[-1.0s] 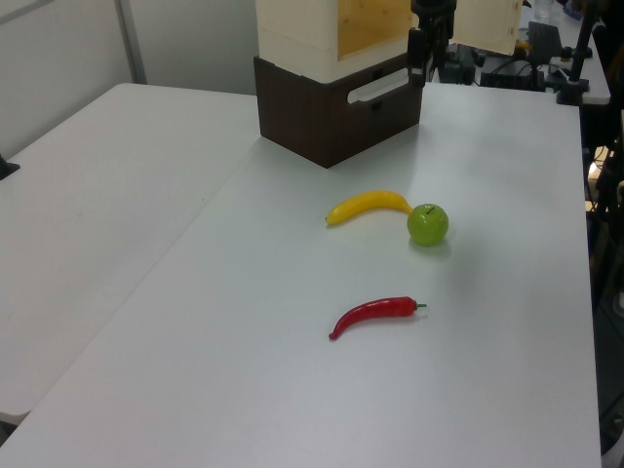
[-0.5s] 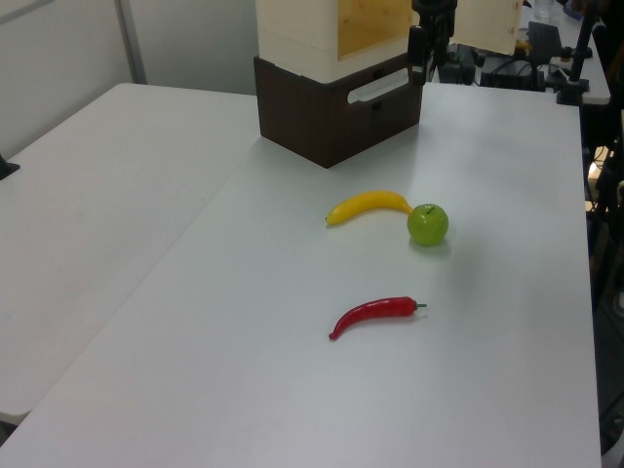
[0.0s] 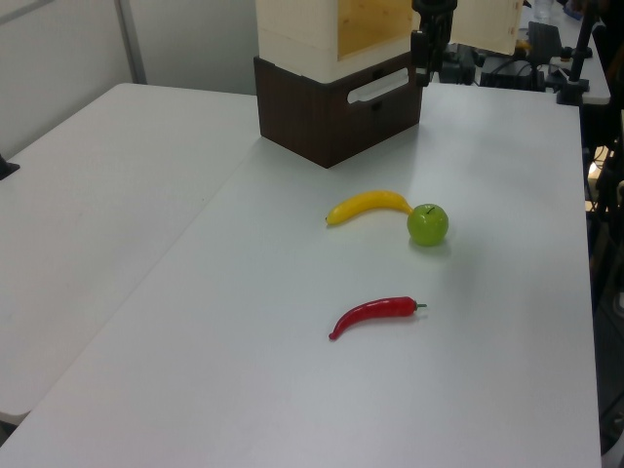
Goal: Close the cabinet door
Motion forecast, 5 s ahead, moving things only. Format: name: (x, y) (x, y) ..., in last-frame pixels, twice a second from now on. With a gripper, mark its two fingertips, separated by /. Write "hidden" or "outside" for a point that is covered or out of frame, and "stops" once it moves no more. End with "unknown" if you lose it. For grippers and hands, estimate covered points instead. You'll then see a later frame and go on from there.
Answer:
light wooden cabinet door: (470, 21) (470, 21) (470, 21) (470, 21) (470, 21) (468, 22) (456, 24) (415, 27) (382, 24) stops
gripper: (436, 74)/(424, 88) (430, 82)/(430, 82) (444, 41)/(443, 41) outside outside outside outside (457, 5)/(457, 5) (409, 4)/(408, 4) (386, 5)/(386, 5) (377, 45)/(377, 45)

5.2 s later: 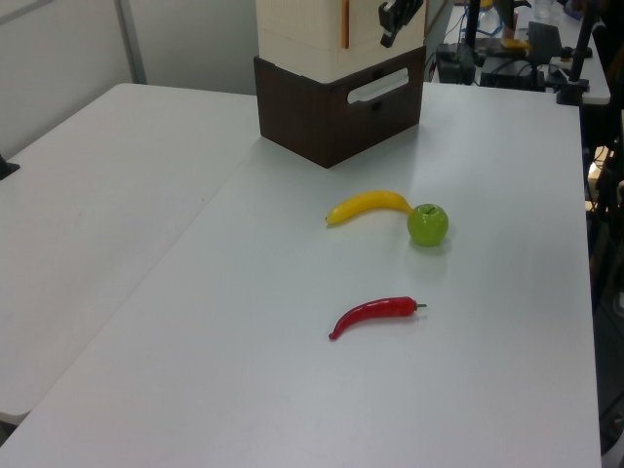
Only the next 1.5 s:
gripper: (388, 48)/(387, 49) (413, 63)/(413, 64) (428, 78)/(427, 79) (441, 68)/(427, 84)

